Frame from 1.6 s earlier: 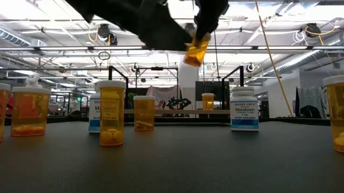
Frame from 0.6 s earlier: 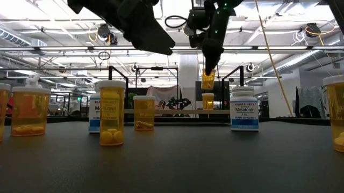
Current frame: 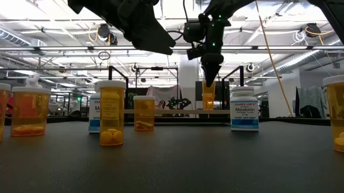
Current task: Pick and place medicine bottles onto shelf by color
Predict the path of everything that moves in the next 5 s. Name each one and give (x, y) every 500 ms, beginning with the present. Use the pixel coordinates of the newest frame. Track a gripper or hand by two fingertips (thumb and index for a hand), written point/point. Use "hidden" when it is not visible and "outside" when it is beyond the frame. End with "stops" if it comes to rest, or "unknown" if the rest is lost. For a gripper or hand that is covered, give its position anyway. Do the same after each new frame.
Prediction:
wide amber pill bottle: (209, 90) (210, 93) (212, 96) (213, 100) stops
left gripper: (176, 43)/(173, 53) (176, 43)/(173, 52) (176, 42)/(173, 52) (176, 41)/(174, 51) (176, 41)/(174, 51) (176, 42)/(173, 52) (175, 43)/(172, 53) (158, 51)/(158, 63) (130, 53)/(132, 50) (116, 60)/(132, 59) (102, 67)/(132, 69)
right gripper: (208, 87)/(210, 85) (210, 91)/(211, 88) (212, 94)/(212, 92) (214, 97)/(213, 95) (213, 88)/(212, 86) (213, 56)/(211, 54) (222, 25)/(220, 23) (225, 34)/(223, 31) (222, 25)/(220, 23) (225, 25)/(223, 23) (229, 26)/(227, 23)

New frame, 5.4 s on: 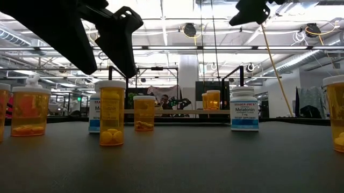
slim amber pill bottle: (112, 113) (112, 113) (112, 113) (116, 109) (135, 88) (155, 66) (187, 46) (188, 48) (190, 50) (192, 56) (191, 74)
left gripper: (91, 73)/(132, 77) (96, 82)/(130, 84) (101, 91)/(128, 91) (109, 95)/(129, 92) (129, 75)/(146, 72) (149, 55)/(162, 51) (184, 40)/(190, 36) (186, 43)/(191, 40) (188, 46)/(191, 44) (189, 52)/(192, 51) (188, 71)/(191, 69)
right gripper: (231, 26)/(229, 23) (230, 24)/(228, 21) (228, 23)/(227, 19) (227, 21)/(226, 18) (227, 21)/(226, 18) (227, 21)/(226, 18) (243, 38)/(242, 35) (245, 40)/(243, 37) (246, 43)/(244, 40) stops

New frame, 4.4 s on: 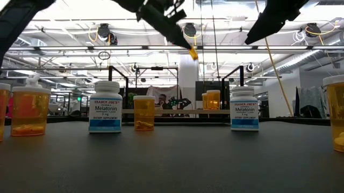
slim amber pill bottle: (192, 52) (191, 70) (190, 89) (188, 97) (187, 100) (189, 102) stops
left gripper: (189, 49)/(192, 47) (189, 67)/(191, 65) (188, 85)/(191, 83) (187, 94)/(189, 92) (185, 96)/(188, 94) (187, 99)/(190, 97) (188, 101)/(190, 98) (187, 98)/(188, 95) (183, 89)/(184, 87) (180, 86)/(182, 84) (186, 81)/(189, 80)
right gripper: (247, 45)/(245, 42) (246, 44)/(244, 41) (245, 44)/(243, 41) (245, 43)/(242, 41) (245, 43)/(242, 41) (245, 43)/(242, 41) (245, 43)/(242, 41) (247, 45)/(245, 42) (252, 48)/(250, 45) (286, 52)/(284, 50) (322, 63)/(319, 61)
human hand: outside outside outside outside (190, 24)/(110, 0) (198, 36)/(115, 7) (201, 33)/(117, 4) (203, 29)/(118, 0) outside outside outside

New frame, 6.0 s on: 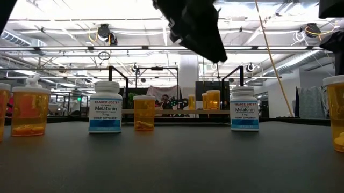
slim amber pill bottle: hidden hidden hidden hidden hidden hidden hidden hidden (258, 64) (234, 50) (223, 49)
left gripper: (224, 62)/(226, 58) (224, 53)/(223, 53) (225, 45)/(221, 48) (226, 36)/(218, 43) (228, 35)/(219, 43) (229, 33)/(220, 43) (230, 33)/(222, 41) (238, 20)/(231, 34) (244, 12)/(237, 29) (237, 32)/(227, 42) (230, 45)/(220, 50)
right gripper: (343, 99)/(340, 96) (343, 100)/(340, 97) (343, 100)/(341, 97) (343, 101)/(341, 98) (343, 100)/(342, 98) (343, 100)/(343, 98) (343, 99)/(341, 97) (306, 77)/(302, 75) (262, 52)/(260, 51) (238, 38)/(242, 43) (227, 37)/(232, 43)

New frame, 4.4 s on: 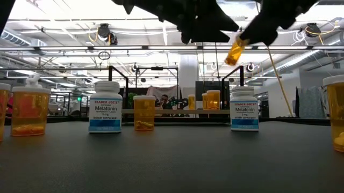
slim amber pill bottle: (236, 50) (224, 50) (221, 46) (220, 39) (215, 7) hidden hidden hidden (227, 3) (222, 15) (216, 28)
left gripper: (239, 28)/(230, 40) (231, 45)/(221, 50) (228, 46)/(219, 49) (227, 46)/(219, 48) outside outside outside outside (219, 0)/(211, 1) (216, 2)/(210, 9) (213, 6)/(209, 19)
right gripper: (241, 38)/(245, 43) (228, 38)/(233, 44) (225, 34)/(230, 40) (226, 28)/(230, 36) (232, 15)/(231, 26) (229, 8)/(228, 18) (224, 3)/(223, 11) (224, 6)/(223, 13) (224, 8)/(224, 14) (219, 23)/(220, 28) (214, 38)/(216, 42)

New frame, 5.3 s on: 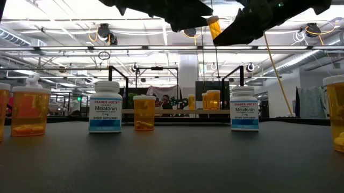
slim amber pill bottle: (215, 30) (214, 28) (214, 28) (214, 28) (214, 28) (214, 28) (214, 28) (214, 28) (213, 30) (207, 41) (197, 54)
left gripper: (213, 11)/(209, 24) (219, 16)/(210, 27) (219, 16)/(210, 27) (218, 18)/(211, 25) (218, 19)/(211, 25) (218, 18)/(211, 24) (218, 17)/(211, 24) (218, 17)/(211, 24) (217, 19)/(210, 26) (210, 31)/(206, 35) (200, 46)/(196, 48)
right gripper: (213, 41)/(215, 44) (211, 38)/(214, 42) (211, 38)/(214, 42) (211, 38)/(214, 42) (211, 38)/(214, 42) (211, 38)/(214, 42) (211, 38)/(214, 42) (211, 38)/(214, 42) (213, 37)/(216, 43) (223, 38)/(227, 44) (233, 36)/(236, 43)

